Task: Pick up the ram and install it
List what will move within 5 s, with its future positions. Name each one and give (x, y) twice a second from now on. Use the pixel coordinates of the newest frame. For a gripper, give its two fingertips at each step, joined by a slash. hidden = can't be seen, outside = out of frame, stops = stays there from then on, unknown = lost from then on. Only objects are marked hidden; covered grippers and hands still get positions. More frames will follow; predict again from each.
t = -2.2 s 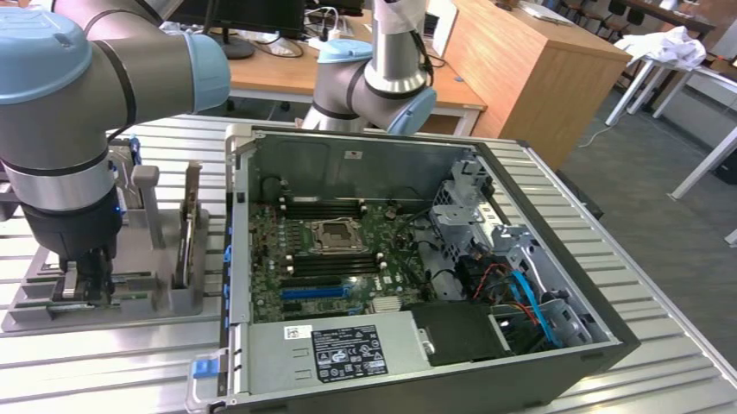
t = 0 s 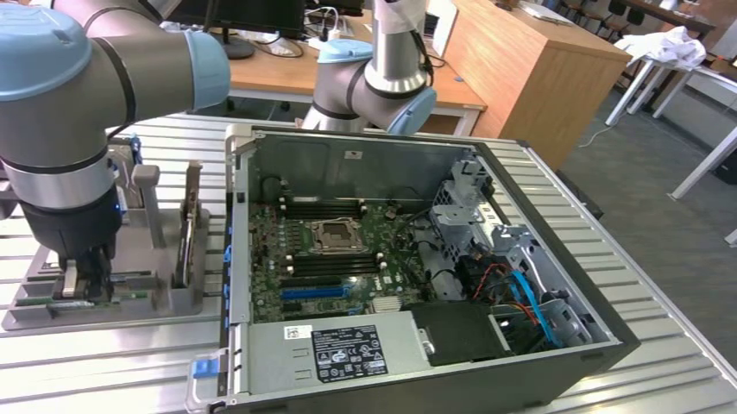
green RAM stick: (82, 301) (80, 297) (78, 293) (77, 289) (75, 285) (73, 280) (71, 275) (68, 271) (67, 267) (65, 262) (64, 258)
gripper: (102, 297)/(101, 298) (101, 294)/(100, 296) (100, 291)/(99, 292) (98, 286)/(97, 288) (96, 281)/(95, 283) (93, 276)/(93, 277) (92, 271)/(91, 272) (90, 267)/(89, 268) (88, 263)/(88, 264) (87, 258)/(86, 259) (85, 253)/(84, 255)

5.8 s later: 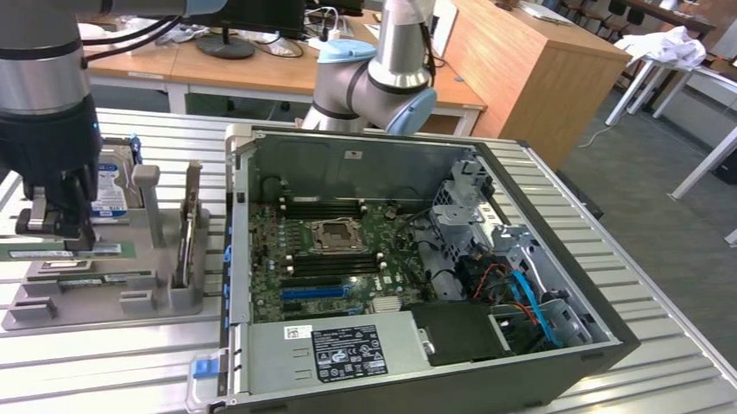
green RAM stick: (62, 251) (61, 246) (59, 242) (58, 237) (56, 231) (55, 227) (53, 222) (52, 216) (50, 211) (49, 206) (47, 200)
gripper: (82, 246)/(81, 247) (80, 241)/(80, 243) (79, 237)/(78, 238) (77, 232)/(76, 233) (75, 227)/(75, 228) (73, 222)/(73, 224) (71, 218)/(71, 219) (69, 212)/(69, 213) (67, 205)/(66, 207) (64, 199)/(64, 201) (62, 193)/(62, 195)

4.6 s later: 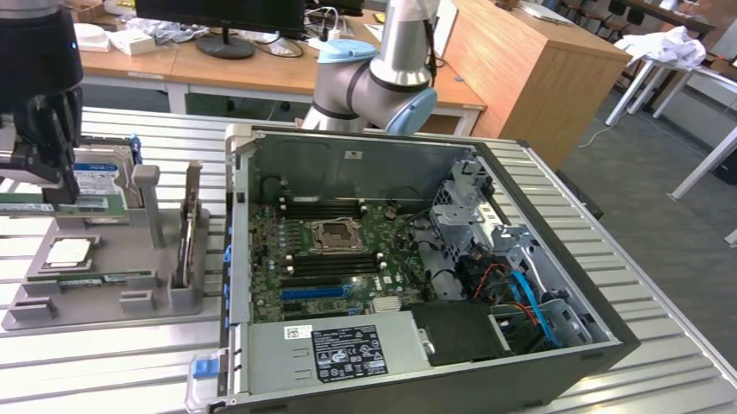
green RAM stick: (48, 205) (47, 199) (45, 193) (43, 189) (43, 187) (42, 185) (43, 185) (47, 185) (53, 185) (65, 186) (78, 186)
gripper: (64, 198)/(63, 199) (62, 192)/(61, 193) (59, 186)/(59, 187) (57, 181)/(57, 182) (57, 179)/(56, 180) (57, 178)/(56, 180) (58, 178)/(57, 180) (61, 179)/(61, 180) (69, 179)/(68, 180) (81, 179)/(81, 180) (97, 179)/(97, 181)

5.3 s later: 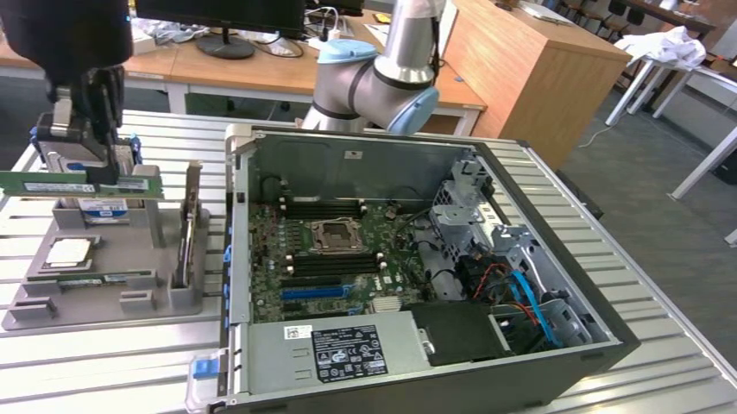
green RAM stick: (86, 186) (99, 186) (112, 186) (124, 186) (137, 186) (149, 186) (162, 187) (174, 187) (185, 187) (197, 188) (208, 189)
gripper: (107, 180)/(107, 181) (123, 180)/(122, 181) (137, 181)/(136, 182) (150, 181)/(150, 182) (162, 181)/(162, 182) (174, 181)/(174, 183) (186, 182)/(186, 183) (198, 182)/(198, 183) (209, 182)/(209, 183) (221, 183)/(220, 184) (232, 183)/(232, 184)

